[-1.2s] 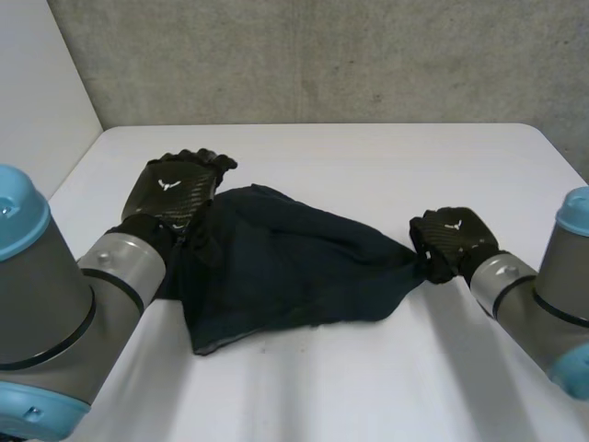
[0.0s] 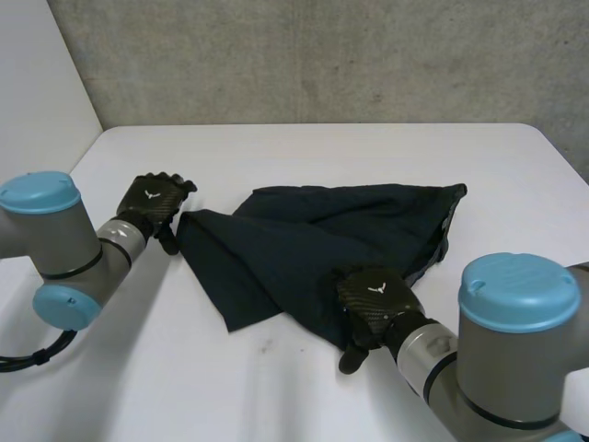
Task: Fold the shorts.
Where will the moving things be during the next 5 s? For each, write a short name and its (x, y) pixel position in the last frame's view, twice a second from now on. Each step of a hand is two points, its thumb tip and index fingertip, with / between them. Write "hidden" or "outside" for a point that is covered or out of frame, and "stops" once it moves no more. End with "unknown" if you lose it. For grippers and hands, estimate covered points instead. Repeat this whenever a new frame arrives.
dark shorts: (318, 253) (314, 260) (309, 266) (305, 273) (305, 283) (305, 266) (306, 275) (307, 294) (308, 312) (325, 264) (329, 250)
left robot hand: (173, 251)/(195, 189) (175, 231)/(194, 177) (177, 211)/(194, 164) (179, 191)/(193, 152) (194, 219)/(218, 175) (203, 200)/(225, 154) (195, 248)/(206, 200) (184, 315)/(182, 266) (172, 382)/(158, 331) (216, 236)/(220, 201) (228, 186)/(244, 120)
right robot hand: (346, 369)/(335, 274) (378, 310)/(367, 240) (410, 251)/(398, 205) (442, 192)/(430, 170) (412, 238)/(391, 180) (408, 206)/(395, 176) (419, 249)/(404, 224) (433, 317)/(411, 286) (446, 385)/(419, 348) (427, 254)/(410, 227) (435, 210)/(421, 144)

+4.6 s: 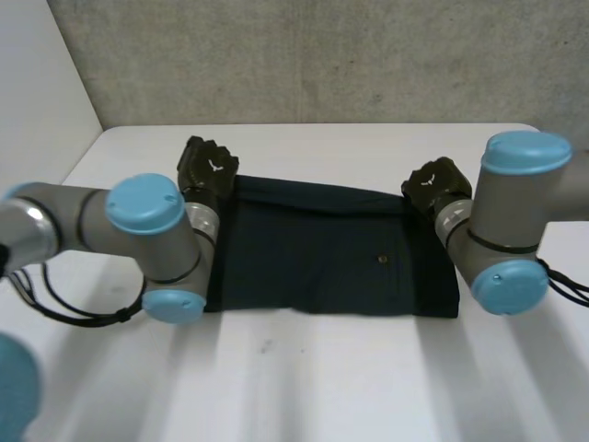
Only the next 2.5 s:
dark shorts: (329, 249) (329, 250) (337, 255) (345, 259) (333, 266) (322, 271)
left robot hand: (226, 194)/(235, 166) (228, 184)/(246, 109) (227, 228)/(243, 145) (227, 272)/(241, 182) (239, 245)/(254, 148) (266, 265)/(273, 185)
right robot hand: (420, 215)/(406, 192) (439, 209)/(425, 132) (414, 221)/(388, 159) (389, 233)/(350, 185) (348, 239)/(314, 175) (355, 266)/(334, 197)

